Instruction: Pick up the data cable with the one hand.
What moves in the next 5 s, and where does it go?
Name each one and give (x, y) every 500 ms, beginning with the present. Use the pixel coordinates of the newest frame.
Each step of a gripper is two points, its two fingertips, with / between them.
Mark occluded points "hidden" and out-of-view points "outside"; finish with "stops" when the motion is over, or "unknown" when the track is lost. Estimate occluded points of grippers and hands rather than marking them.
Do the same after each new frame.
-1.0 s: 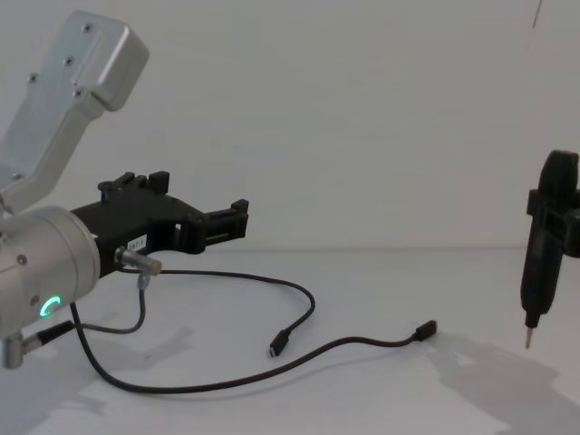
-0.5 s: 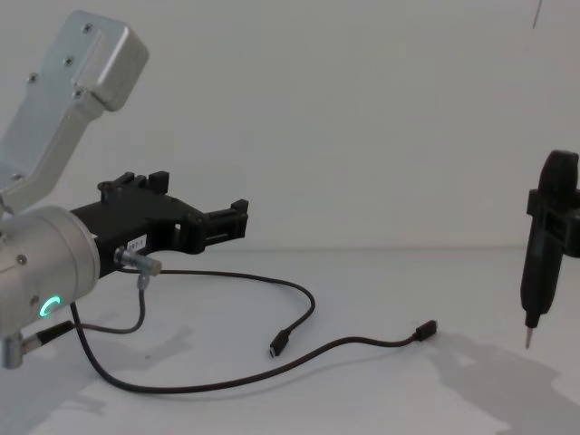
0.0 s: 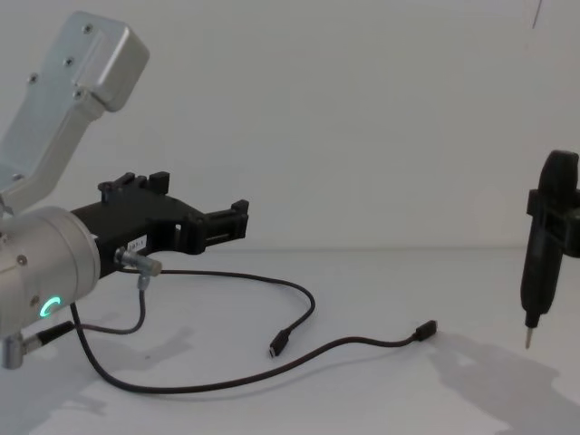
black data cable: (237, 334) (237, 334) (237, 334) (237, 334) (237, 334) (237, 334) (236, 333) (233, 331) (232, 323) (232, 315) (230, 312)
black voltage tester pen: (547, 241) (547, 241) (547, 241) (547, 241) (547, 241) (547, 241) (547, 241) (547, 241) (541, 198) (535, 154) (506, 155)
robot's left gripper: (166, 173)/(242, 203) (190, 187)/(261, 220) (225, 218)/(286, 260) (252, 269)/(299, 318) (282, 284)/(326, 327) (305, 306)/(351, 348) (318, 323)/(351, 356) (328, 336)/(340, 349) (334, 332)/(337, 335) (319, 306)/(322, 310) (312, 296)/(314, 300)
robot's right gripper: (531, 203)/(555, 199) (531, 203)/(555, 199) (532, 203)/(555, 199) (531, 203)/(555, 199) (531, 203)/(555, 199) (531, 203)/(555, 199) (531, 203)/(555, 199) (531, 203)/(555, 199) (529, 177)/(552, 174) (520, 117)/(542, 116) (499, 107)/(520, 106)

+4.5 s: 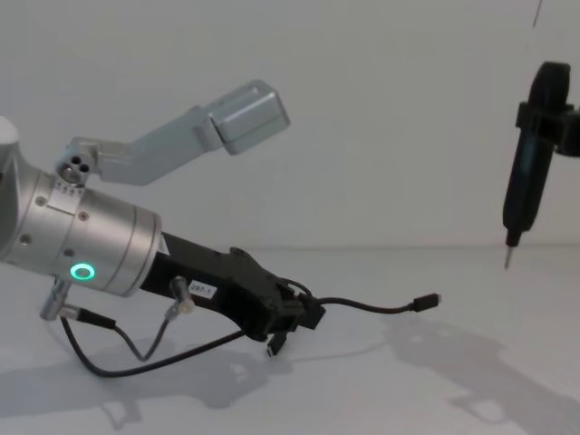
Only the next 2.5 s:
black voltage tester pen: (535, 154) (506, 155) (477, 155) (463, 164) (456, 176) (454, 182)
robot's left gripper: (319, 306)/(322, 310) (312, 296)/(314, 300) (310, 292)/(312, 296) stops
robot's right gripper: (520, 117)/(542, 116) (499, 107)/(520, 106) (463, 118)/(483, 118) (450, 129)/(470, 128) (443, 141)/(462, 141) (442, 147)/(461, 146)

